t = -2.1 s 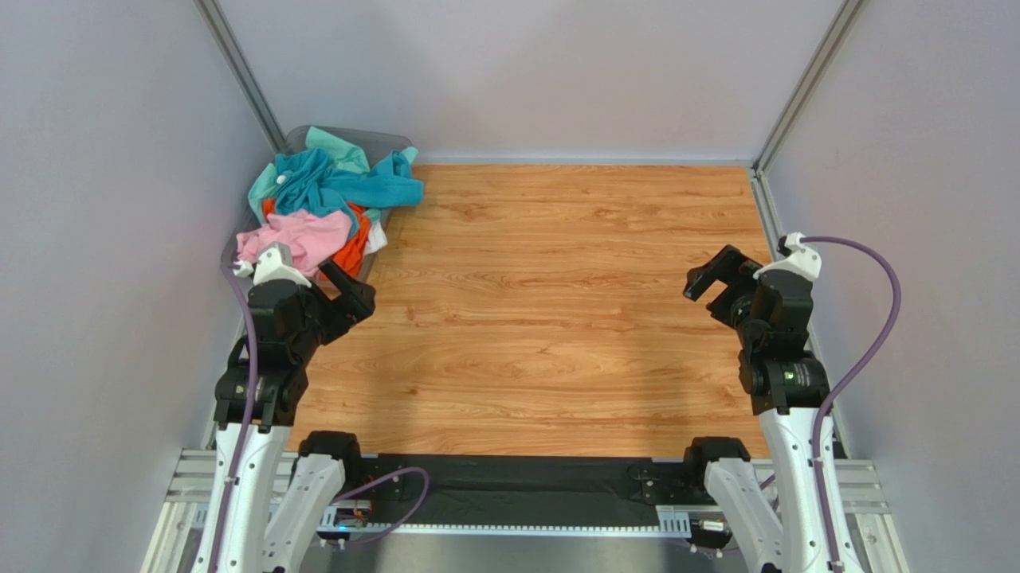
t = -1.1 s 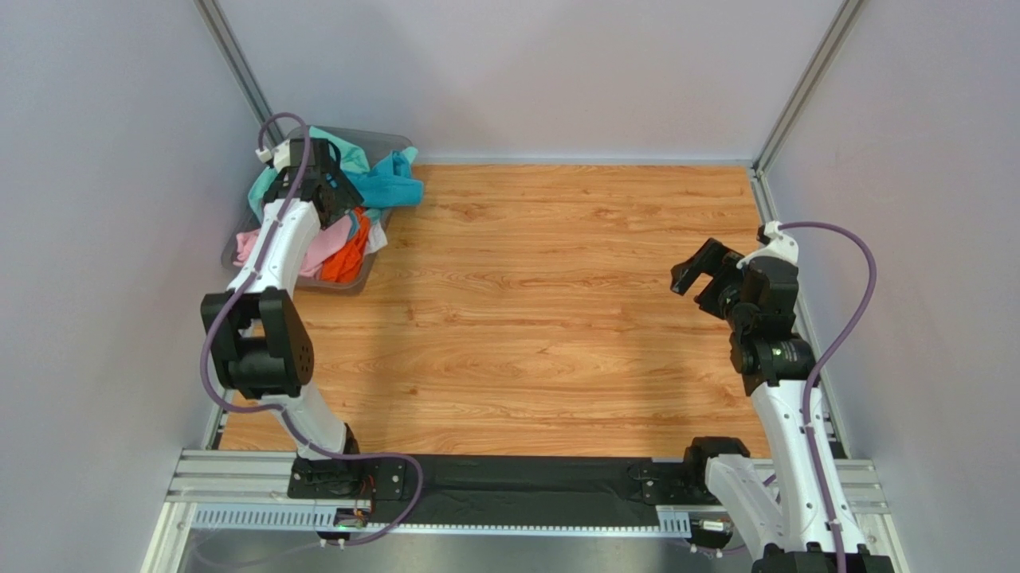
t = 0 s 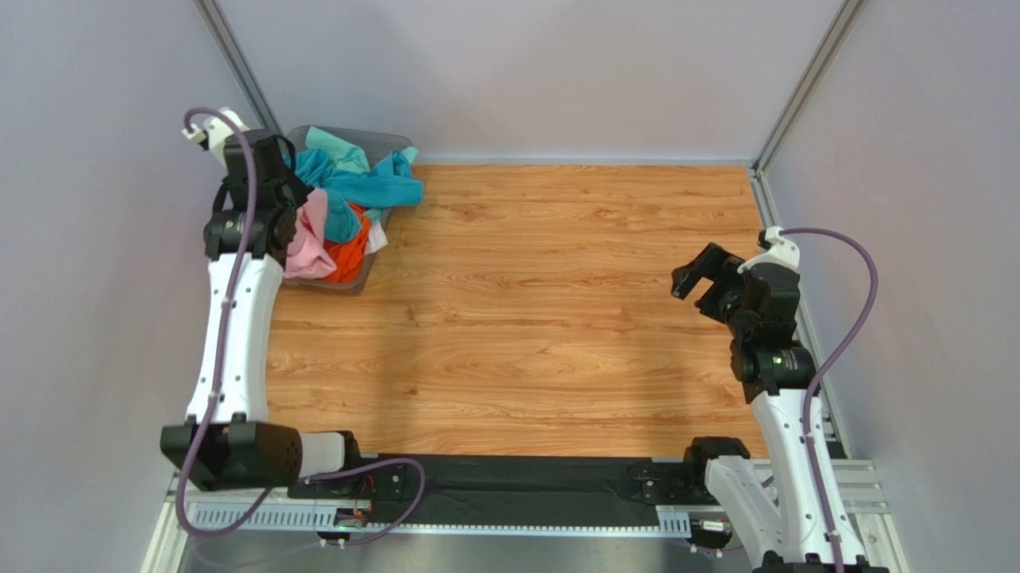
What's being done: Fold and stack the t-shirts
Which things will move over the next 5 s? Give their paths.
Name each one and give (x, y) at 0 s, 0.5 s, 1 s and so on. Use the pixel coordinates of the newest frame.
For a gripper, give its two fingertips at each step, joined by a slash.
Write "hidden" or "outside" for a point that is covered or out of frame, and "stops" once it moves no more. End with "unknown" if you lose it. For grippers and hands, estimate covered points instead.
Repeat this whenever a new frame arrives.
pink t-shirt: (298, 237) (330, 226) (452, 258) (566, 307) (555, 352) (555, 353) (553, 353) (536, 332) (513, 300) (521, 322) (533, 325)
robot's left gripper: (287, 184)/(287, 184) (259, 109)/(259, 109) (455, 97)/(455, 97) (473, 238)/(473, 238) (444, 315)/(444, 315) (438, 318)/(438, 318) (436, 315)/(436, 315) (433, 272)/(433, 272) (395, 186)/(395, 186) (408, 147)/(408, 147) (460, 218)/(500, 220)
robot's right gripper: (676, 271)/(719, 290) (676, 272)/(719, 291) (686, 271)/(730, 288) (667, 278)/(709, 292) (556, 360)/(595, 349) (537, 361)/(568, 355) (545, 356)/(546, 356) (579, 301)/(579, 300) (658, 240)/(658, 240) (653, 175)/(653, 174) (619, 235)/(660, 237)

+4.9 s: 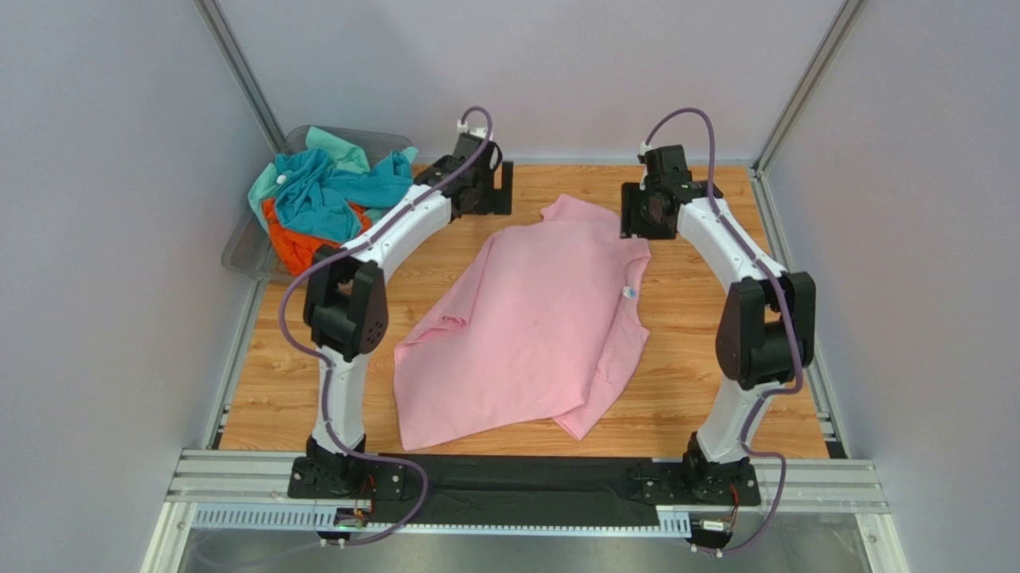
pink t-shirt: (532, 328) (542, 306) (542, 306) (543, 306) (550, 307) (552, 307) (554, 307) (564, 324) stops
robot's left gripper: (465, 203)/(505, 204) (442, 249)/(485, 247) (440, 364)/(480, 360) (433, 370)/(473, 362) (425, 374)/(465, 364) (426, 373)/(466, 363) (423, 384)/(463, 373) (431, 402)/(470, 391) (426, 320)/(468, 308) (437, 311)/(462, 303) (454, 306)/(474, 299)
robot's right gripper: (623, 234)/(652, 235) (608, 277)/(651, 282) (571, 378)/(608, 383) (580, 378)/(618, 394) (623, 377)/(659, 405) (606, 356)/(643, 376) (598, 367)/(636, 387) (629, 383)/(667, 410) (603, 344)/(643, 356) (601, 349)/(642, 356) (600, 351)/(642, 358)

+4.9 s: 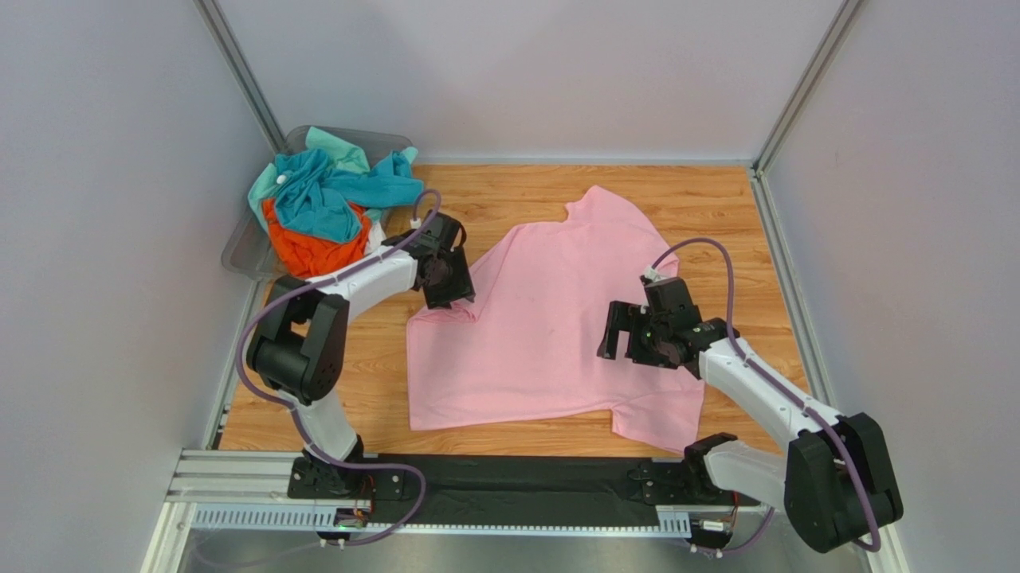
pink t-shirt: (564, 325) (564, 325) (561, 321) (553, 315) (553, 315) (553, 315) (553, 315) (565, 303) (575, 291) stops
robot's left gripper: (451, 306)/(473, 299) (468, 296)/(468, 296) (451, 246)/(451, 246) (418, 227)/(424, 226) (419, 230)/(459, 225) (432, 256)/(472, 250) (445, 264)/(482, 259) (465, 240)/(501, 233) (453, 237)/(492, 229) (413, 371)/(452, 361) (420, 375)/(437, 369)
robot's right gripper: (600, 352)/(642, 358) (600, 351)/(642, 357) (604, 351)/(647, 358) (610, 351)/(654, 358) (612, 343)/(657, 350) (621, 267)/(664, 278) (625, 257)/(664, 269) (648, 236)/(684, 252) (670, 224)/(712, 243) (680, 308)/(719, 339) (666, 321)/(705, 350)

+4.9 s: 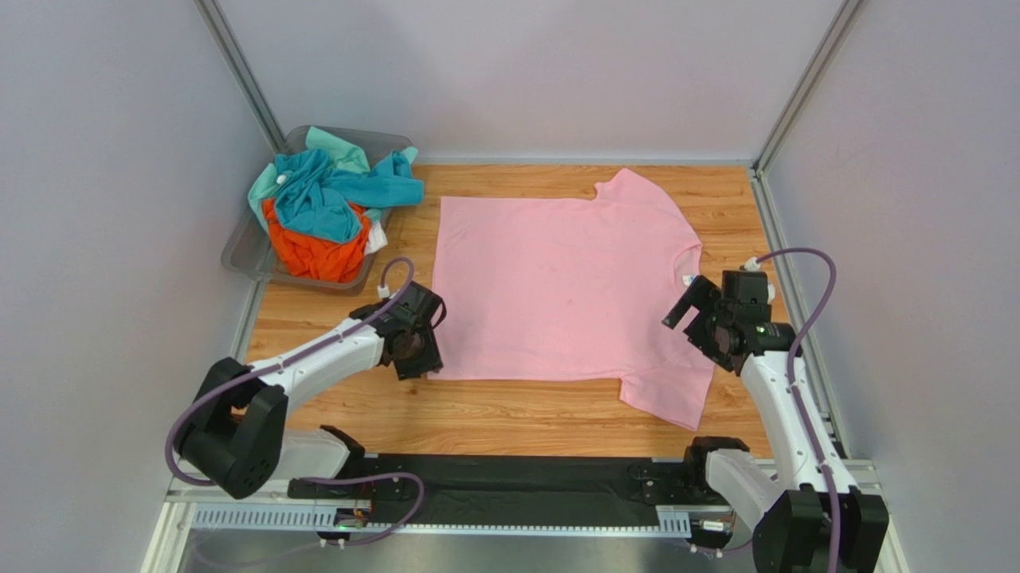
pink t-shirt: (575, 291) (575, 291) (566, 293) (564, 294) (564, 294) (564, 293) (558, 279) (561, 264) stops
robot's left gripper: (420, 374)/(437, 368) (433, 373)/(433, 373) (413, 365)/(413, 365) (411, 367)/(411, 367) (414, 368)/(414, 368) (417, 366)/(417, 366) (424, 336)/(424, 336) (420, 299)/(420, 299) (422, 281)/(422, 281) (405, 274)/(443, 259) (435, 277)/(474, 266)
robot's right gripper: (667, 321)/(705, 350) (669, 323)/(709, 352) (629, 342)/(673, 358) (627, 418)/(667, 430) (632, 420)/(659, 428) (644, 415)/(645, 415) (648, 349)/(648, 349) (653, 285)/(653, 285) (643, 264)/(644, 264) (623, 243)/(657, 253) (615, 269)/(657, 281)

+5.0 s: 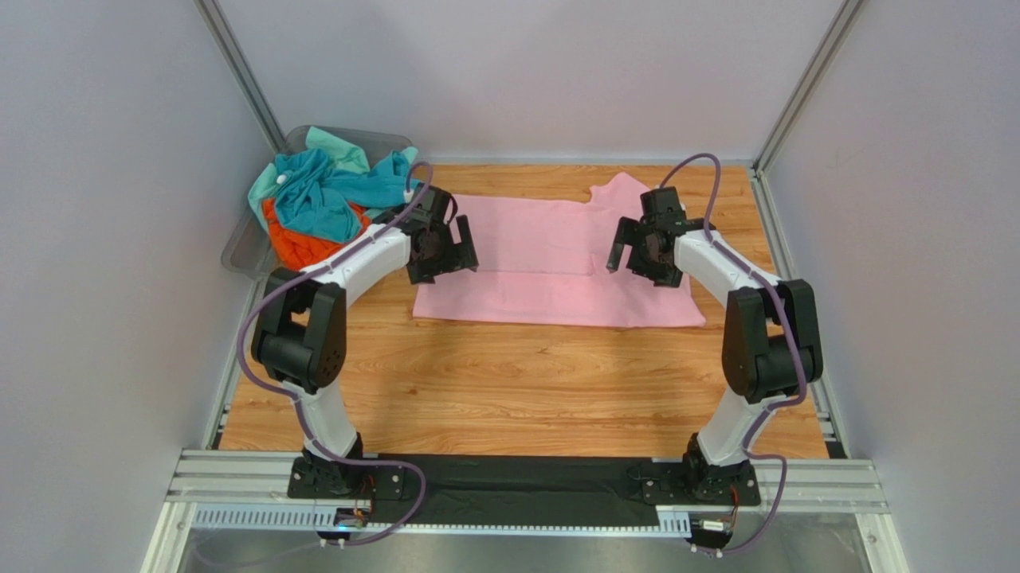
pink t-shirt: (561, 259) (567, 277) (569, 330) stops
robot's left gripper: (436, 280)/(474, 268) (437, 319)/(476, 308) (432, 380)/(473, 372) (415, 365)/(458, 356) (415, 267)/(453, 255) (422, 261)/(445, 255) (427, 263)/(436, 261) (438, 263)/(438, 263) stops
robot's right gripper: (614, 270)/(656, 282) (620, 317)/(661, 331) (633, 369)/(674, 392) (638, 337)/(679, 359) (646, 331)/(691, 349) (639, 330)/(683, 346) (638, 329)/(682, 345) (640, 288)/(683, 306) (623, 209)/(660, 221) (630, 236)/(651, 241) (647, 247)/(648, 247)

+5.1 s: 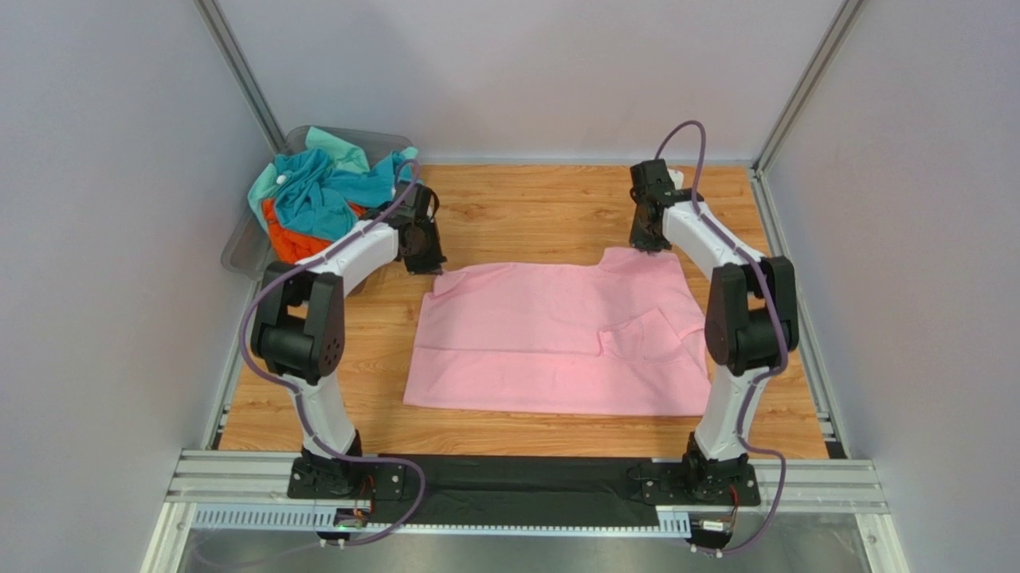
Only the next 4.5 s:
pink t-shirt: (566, 337) (566, 352) (566, 362) (566, 363) (566, 363) (566, 354) (558, 332) (533, 317) (524, 315) (523, 315)
robot's left gripper: (441, 271)/(441, 271) (432, 301)/(432, 301) (426, 306)/(426, 306) (402, 325)/(438, 313) (429, 310)/(468, 301) (433, 335)/(472, 326) (449, 349)/(487, 342) (489, 396)/(529, 391) (493, 385)/(536, 383) (427, 408)/(469, 404)
robot's right gripper: (649, 249)/(649, 249) (665, 287)/(666, 287) (668, 321)/(668, 321) (637, 363)/(674, 377) (614, 328)/(656, 345) (618, 345)/(658, 365) (604, 282)/(645, 290) (535, 237)/(566, 234) (518, 222)/(552, 213) (557, 281)/(600, 274)

